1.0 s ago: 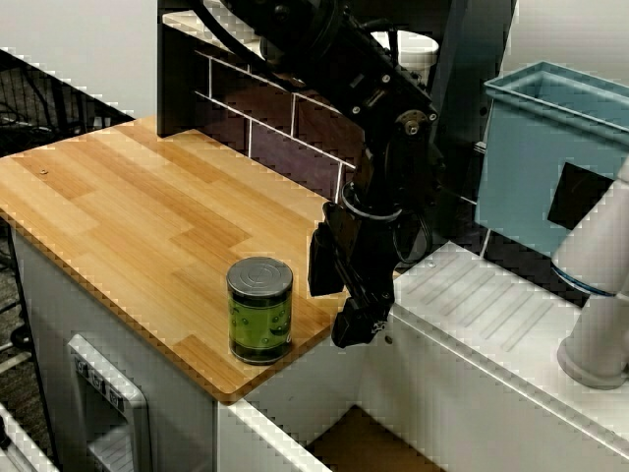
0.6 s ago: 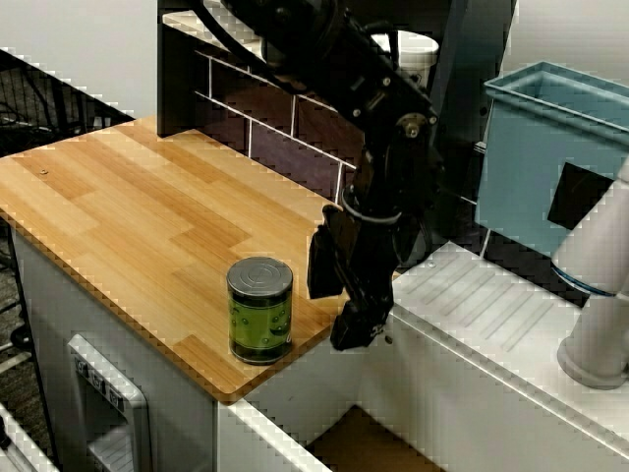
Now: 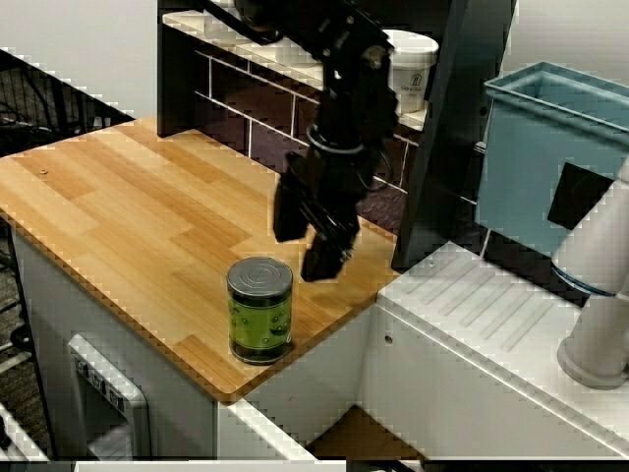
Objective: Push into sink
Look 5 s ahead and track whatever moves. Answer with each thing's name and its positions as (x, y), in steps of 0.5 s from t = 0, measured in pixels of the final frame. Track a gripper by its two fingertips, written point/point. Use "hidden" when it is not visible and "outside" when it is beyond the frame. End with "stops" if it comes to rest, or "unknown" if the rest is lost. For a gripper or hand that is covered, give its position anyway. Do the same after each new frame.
green tin can: (259, 310) (259, 310) (259, 310) (259, 310) (259, 310) (259, 310) (259, 310) (261, 311) (289, 339) (342, 397) (395, 455)
black robot gripper: (287, 238)/(316, 278) (225, 195)/(248, 230) (169, 185)/(190, 218) (124, 184)/(144, 217) (93, 204)/(113, 238) (130, 214)/(156, 252) (162, 223)/(189, 264) (188, 232)/(214, 277) (219, 252)/(245, 300) (267, 284)/(294, 337) (314, 316)/(343, 374)

